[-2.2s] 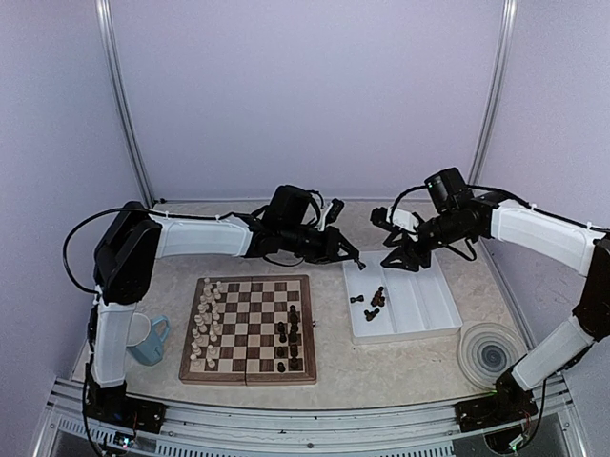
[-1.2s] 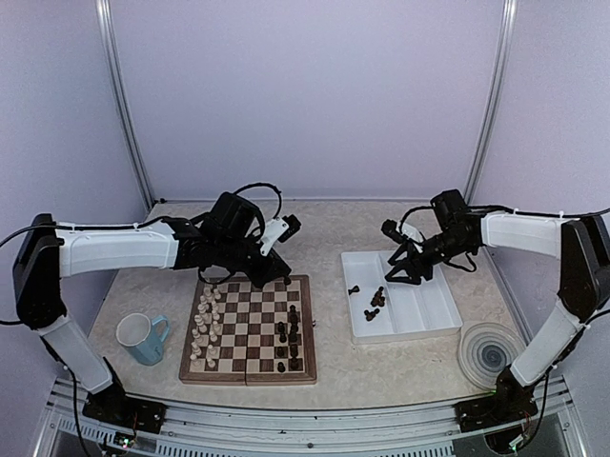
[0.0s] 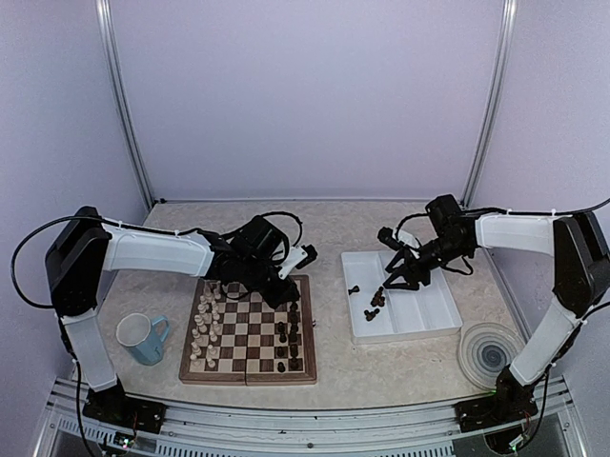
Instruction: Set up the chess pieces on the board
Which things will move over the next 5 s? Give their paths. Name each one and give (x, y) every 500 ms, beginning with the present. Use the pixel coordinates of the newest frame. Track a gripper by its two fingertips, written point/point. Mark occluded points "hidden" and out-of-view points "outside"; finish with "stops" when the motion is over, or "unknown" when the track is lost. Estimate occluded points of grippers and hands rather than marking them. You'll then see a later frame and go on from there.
black chess rook: (354, 289) (354, 289) (354, 289) (354, 289) (354, 291) (359, 287) (359, 264) (359, 241) (359, 240) (334, 225) (306, 251)
robot's left gripper: (295, 295)/(297, 297) (293, 294)/(299, 301) (284, 271)/(294, 279) (276, 244)/(287, 250) (277, 246)/(287, 251) (282, 246)/(293, 252) (324, 227)/(339, 231) (346, 233)/(357, 235) (355, 240)/(361, 240) (340, 217)/(344, 218) (294, 253)/(298, 255)
robot's right gripper: (385, 286)/(387, 271) (384, 289)/(386, 275) (375, 281)/(375, 267) (363, 302)/(360, 286) (357, 297)/(356, 289) (365, 285)/(365, 280) (360, 248)/(360, 244) (362, 245)/(362, 240) (362, 244)/(362, 240) (374, 257)/(375, 243) (383, 253)/(385, 240)

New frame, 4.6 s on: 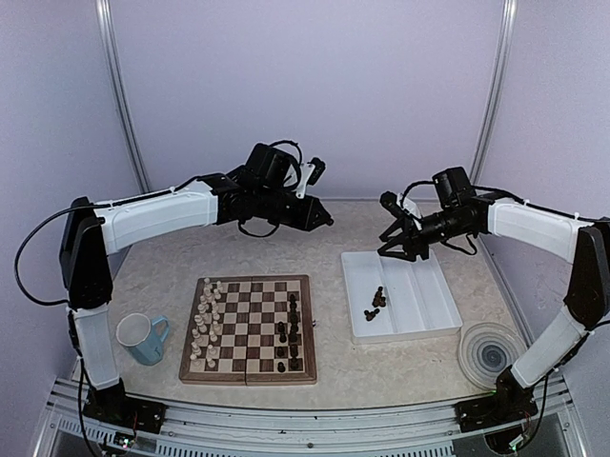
black chess rook: (329, 222) (301, 258) (294, 272) (294, 279) stops
black chess pawn: (375, 312) (375, 312) (375, 312) (375, 312) (375, 312) (375, 312) (375, 312) (375, 312) (373, 311) (371, 291) (365, 277)
robot's left gripper: (325, 219)/(329, 220) (293, 259)/(297, 261) (293, 275)/(296, 277) (294, 281)/(298, 283) (293, 281)/(298, 284) (289, 279)/(300, 285) (299, 225)/(312, 232) (292, 234)/(305, 241) (297, 229)/(310, 235) (322, 247)/(333, 246) (347, 267)/(357, 265)
robot's right gripper: (379, 253)/(381, 239) (382, 254)/(385, 241) (382, 259)/(384, 246) (382, 261)/(384, 248) (381, 262)/(384, 248) (381, 265)/(383, 252) (376, 299)/(374, 286) (377, 317)/(374, 305) (377, 317)/(375, 312) (376, 293)/(375, 289) (366, 273)/(366, 268)

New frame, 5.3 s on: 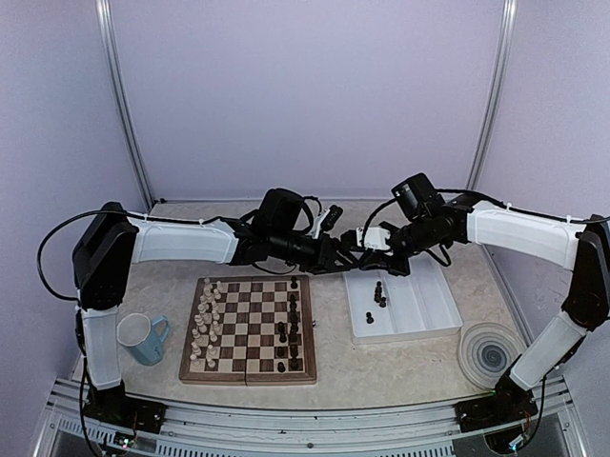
black chess pawn: (361, 266) (358, 267) (348, 257) (348, 241) (345, 231) (338, 229) (331, 227) (312, 236) (293, 270) (276, 303) (277, 306)
robot's left gripper: (350, 267)/(358, 265) (354, 266)/(357, 265) (342, 258)/(344, 258) (341, 233)/(344, 234) (341, 234)/(344, 235) (342, 233)/(344, 235) (337, 231)/(345, 236) (259, 174)/(275, 178) (206, 182)/(224, 184) (209, 183)/(227, 186) (210, 185)/(228, 188)
robot's right gripper: (361, 268)/(361, 263) (359, 272)/(358, 262) (371, 223)/(372, 210) (362, 229)/(356, 226) (355, 235)/(348, 233) (350, 234)/(347, 234) (347, 231)/(346, 231) (316, 237)/(316, 235) (279, 302)/(279, 298) (276, 305)/(276, 301) (276, 313)/(276, 303)

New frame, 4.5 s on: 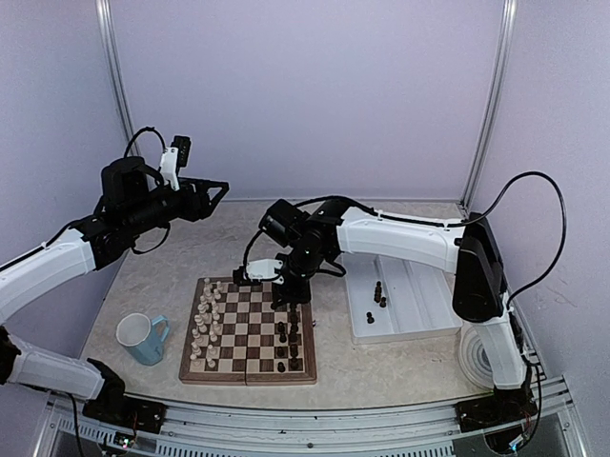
robot's left gripper: (209, 183)/(227, 186) (210, 185)/(228, 188) (230, 199)/(248, 204) (267, 255)/(277, 260) (274, 284)/(274, 284) (278, 297)/(278, 297) (280, 308)/(280, 308) (281, 310)/(281, 310) (273, 278)/(276, 280) (185, 179)/(219, 173) (188, 193)/(220, 186)
robot's right gripper: (276, 305)/(276, 301) (276, 313)/(276, 303) (281, 295)/(281, 282) (374, 261)/(377, 251) (369, 263)/(372, 253) (368, 265)/(371, 256) (367, 266)/(370, 256) (367, 266)/(370, 256) (372, 277)/(374, 267) (370, 322)/(372, 309) (365, 325)/(369, 314)

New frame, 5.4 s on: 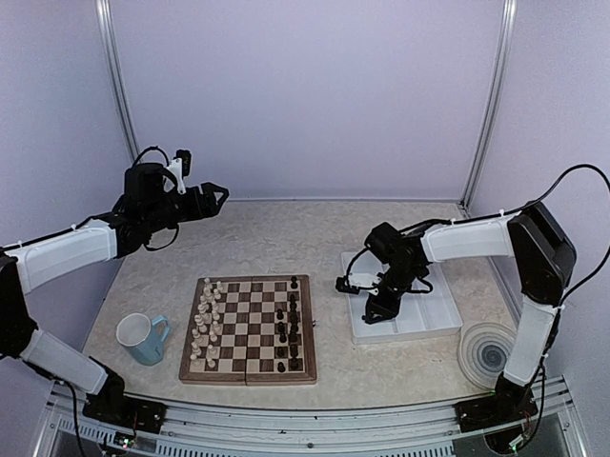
black chess pawn: (366, 319) (367, 320) (368, 321) (370, 322) (372, 323) (352, 272) (336, 253) (328, 256) (324, 259) (323, 260) (284, 270)
robot's left gripper: (202, 197)/(226, 192) (215, 198)/(234, 195) (237, 208)/(253, 206) (239, 209)/(254, 208) (241, 210)/(256, 209) (274, 221)/(283, 218) (308, 249)/(314, 247) (317, 257)/(322, 256) (320, 260)/(322, 259) (320, 258)/(321, 258) (273, 264)/(275, 265)
robot's right gripper: (368, 322)/(370, 314) (368, 323)/(369, 318) (371, 326)/(372, 319) (373, 328)/(375, 319) (375, 326)/(376, 321) (358, 276)/(359, 272) (338, 256)/(338, 252) (327, 263)/(327, 258) (325, 266)/(325, 262) (331, 272)/(331, 259) (385, 291)/(387, 278)

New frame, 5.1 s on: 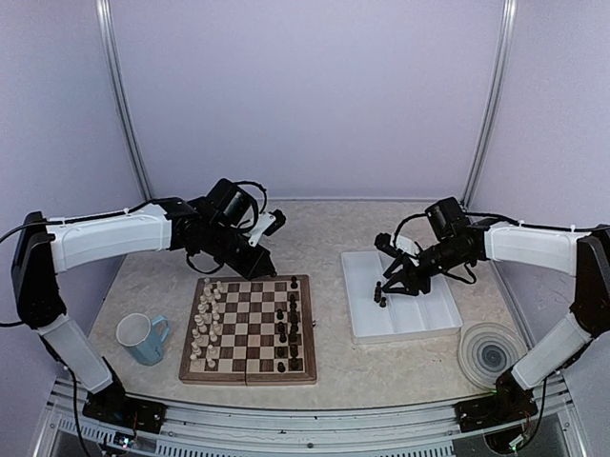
black chess pawn: (273, 273) (276, 301) (282, 303) stops
robot's left gripper: (270, 270)/(272, 272) (274, 298)/(276, 300) (281, 300)/(284, 302) (281, 301)/(283, 303) (279, 301)/(283, 304) (277, 292)/(287, 302) (287, 234)/(302, 245) (281, 248)/(296, 259) stops
robot's right gripper: (384, 290)/(386, 276) (383, 287)/(385, 273) (383, 288)/(386, 274) (383, 289)/(385, 275) (383, 289)/(385, 275) (383, 289)/(386, 276) (378, 299)/(381, 289) (369, 299)/(373, 289) (366, 294)/(370, 282) (379, 307)/(383, 292) (361, 294)/(363, 285)

